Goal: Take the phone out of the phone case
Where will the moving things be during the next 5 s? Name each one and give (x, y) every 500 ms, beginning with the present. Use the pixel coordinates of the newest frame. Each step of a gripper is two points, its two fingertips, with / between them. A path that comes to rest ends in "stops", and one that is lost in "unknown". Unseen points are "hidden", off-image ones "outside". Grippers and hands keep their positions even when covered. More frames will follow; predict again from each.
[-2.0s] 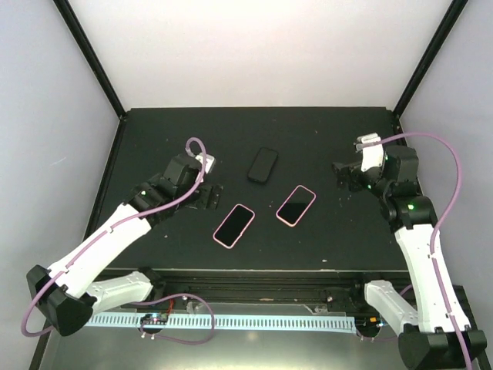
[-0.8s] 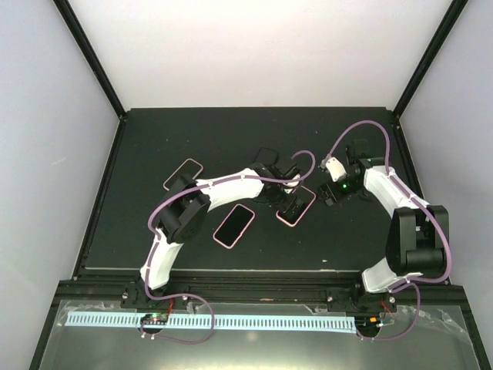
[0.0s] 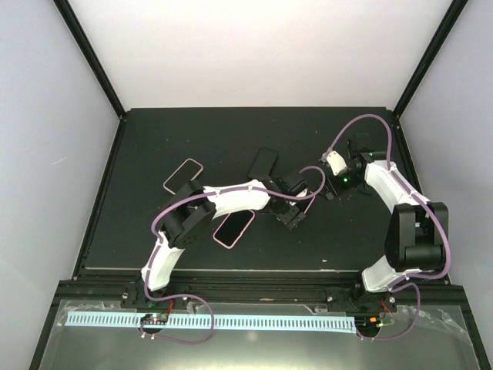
pink phone case: (296, 205) (297, 206) (291, 202) (290, 201) (290, 201) (289, 201) (287, 201) (282, 194) (278, 183) (277, 181) (276, 179)
black phone: (296, 205) (297, 206) (291, 202) (290, 201) (290, 201) (289, 201) (287, 201) (282, 193) (278, 183) (277, 181) (276, 179)
phone in bright pink case: (233, 226) (233, 226) (233, 226) (233, 226) (233, 226) (229, 225) (218, 221) (212, 220) stops
left gripper: (304, 217)/(291, 229) (304, 220)/(290, 233) (275, 197)/(266, 213) (265, 214)/(258, 231) (269, 224)/(268, 241) (267, 222)/(270, 239) (254, 208)/(254, 228) (253, 195)/(250, 214) (266, 184)/(259, 196) (269, 178)/(266, 186) (273, 175)/(270, 181)
right gripper: (319, 184)/(328, 200) (319, 180)/(329, 195) (316, 187)/(330, 200) (300, 195)/(314, 204) (292, 204)/(308, 211) (290, 209)/(305, 217) (292, 210)/(300, 219) (290, 205)/(294, 214) (284, 198)/(288, 206) stops

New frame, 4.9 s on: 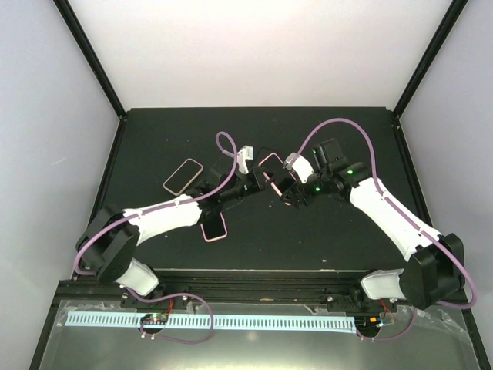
pink phone case: (277, 179) (269, 179) (261, 208) (260, 211) (261, 210) (263, 211) (263, 211) (262, 206) (261, 199) (261, 193) (269, 193)
black phone: (277, 179) (269, 179) (261, 208) (260, 211) (261, 210) (263, 211) (263, 211) (262, 206) (261, 199) (261, 193) (269, 193)
left gripper: (273, 176)/(270, 182) (267, 170)/(266, 176) (259, 200)/(258, 205) (258, 204)/(257, 208) (259, 202)/(259, 206) (262, 203)/(261, 206) (263, 202)/(262, 206) (261, 197)/(260, 200) (259, 189)/(259, 193) (258, 183)/(257, 188) (260, 187)/(258, 195)
right gripper: (282, 194)/(286, 202) (282, 202)/(296, 213) (282, 211)/(285, 230) (282, 220)/(284, 240) (281, 224)/(282, 242) (278, 231)/(278, 239) (278, 233)/(276, 240) (277, 225)/(276, 232) (276, 214)/(276, 221) (276, 205)/(276, 212) (282, 203)/(281, 210)

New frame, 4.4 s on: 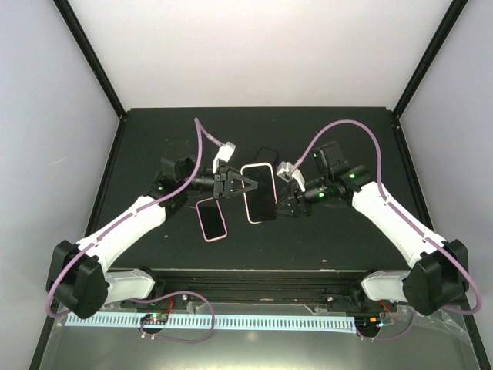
pink phone case: (260, 193) (268, 193) (276, 193) (285, 198) (289, 202) (290, 204) (290, 204) (290, 204) (289, 196) (291, 190) (290, 188)
black phone: (260, 193) (268, 193) (276, 193) (283, 198) (288, 202) (289, 203) (288, 203) (289, 203) (288, 196) (289, 190) (287, 188)
left gripper: (257, 183)/(257, 187) (259, 187)/(258, 194) (261, 191)/(258, 201) (271, 204)/(267, 214) (282, 209)/(280, 217) (289, 208)/(288, 217) (293, 207)/(294, 216) (292, 206)/(295, 214) (286, 201)/(291, 206) (284, 196)/(289, 200) (283, 194)/(288, 197)
right gripper: (276, 205)/(276, 212) (281, 204)/(281, 211) (286, 202)/(286, 209) (293, 205)/(292, 212) (296, 206)/(296, 214) (298, 205)/(298, 213) (298, 203)/(299, 212) (299, 202)/(300, 211) (298, 190)/(299, 199) (298, 187)/(298, 195) (292, 189)/(293, 198)

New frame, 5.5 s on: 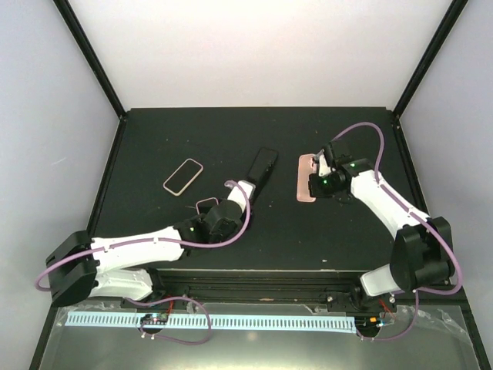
pink phone case: (307, 178) (331, 168) (352, 165) stops
black phone: (260, 184) (257, 195) (256, 205) (259, 206) (274, 187) (291, 181) (291, 185) stops
phone in black case: (263, 165) (263, 165) (263, 165) (263, 165) (263, 165) (263, 165) (263, 165) (263, 165) (263, 165) (263, 165) (249, 189)
left gripper: (256, 185)/(261, 188) (253, 196)/(258, 199) (253, 205)/(258, 208) (257, 204)/(262, 207) (271, 187)/(278, 190) (286, 185)/(294, 187) (288, 187)/(303, 184) (282, 175)/(298, 183) (280, 168)/(285, 183) (279, 163)/(272, 183) (264, 190)/(257, 209)
right gripper: (310, 182)/(310, 191) (336, 170)/(337, 179) (358, 165)/(358, 173) (356, 164)/(356, 173) (343, 170)/(348, 183) (347, 180)/(350, 200) (345, 177)/(348, 198) stops

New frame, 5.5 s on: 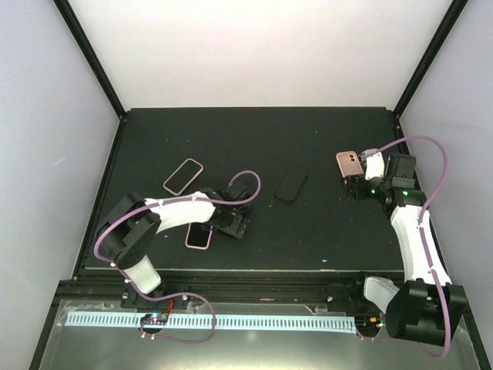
phone in black case: (233, 214) (232, 215) (232, 216) (234, 217) (257, 203) (285, 181) (284, 177) (283, 173) (281, 174) (278, 182) (277, 186)
left gripper: (249, 220)/(241, 237) (253, 207)/(245, 222) (253, 204)/(244, 215) (251, 206)/(241, 216) (270, 194)/(264, 202) (293, 173)/(292, 180) (289, 169)/(289, 177) (286, 166)/(287, 174) (276, 168)/(277, 176) (259, 178)/(258, 186) (266, 183)/(265, 189)
right gripper: (344, 178)/(347, 198) (344, 179)/(347, 199) (342, 180)/(345, 199) (337, 182)/(343, 200) (325, 179)/(336, 197) (306, 177)/(321, 194) (299, 178)/(309, 192) (291, 179)/(297, 190) (286, 184)/(289, 192) (284, 196)/(287, 202) (284, 203)/(287, 209)

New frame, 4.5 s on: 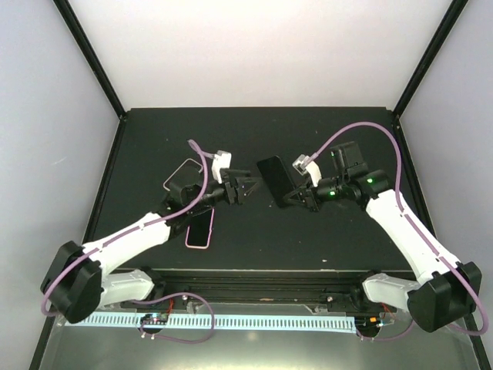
phone in black case: (278, 182) (277, 186) (276, 190) (274, 196) (273, 200) (272, 203) (272, 205) (270, 206) (271, 208) (271, 209) (270, 204)
left gripper: (259, 178)/(258, 186) (266, 183)/(265, 189) (272, 187)/(272, 192) (270, 193)/(269, 197) (269, 196)/(269, 200) (268, 199)/(268, 203) stops
right gripper: (284, 196)/(287, 202) (284, 203)/(287, 209) (286, 210)/(288, 218) (293, 216)/(292, 231) (291, 220)/(290, 232) (289, 224)/(288, 233) (288, 227)/(287, 234) (287, 227)/(285, 234) (287, 229)/(286, 236) (287, 229)/(287, 236) (287, 213)/(288, 226)

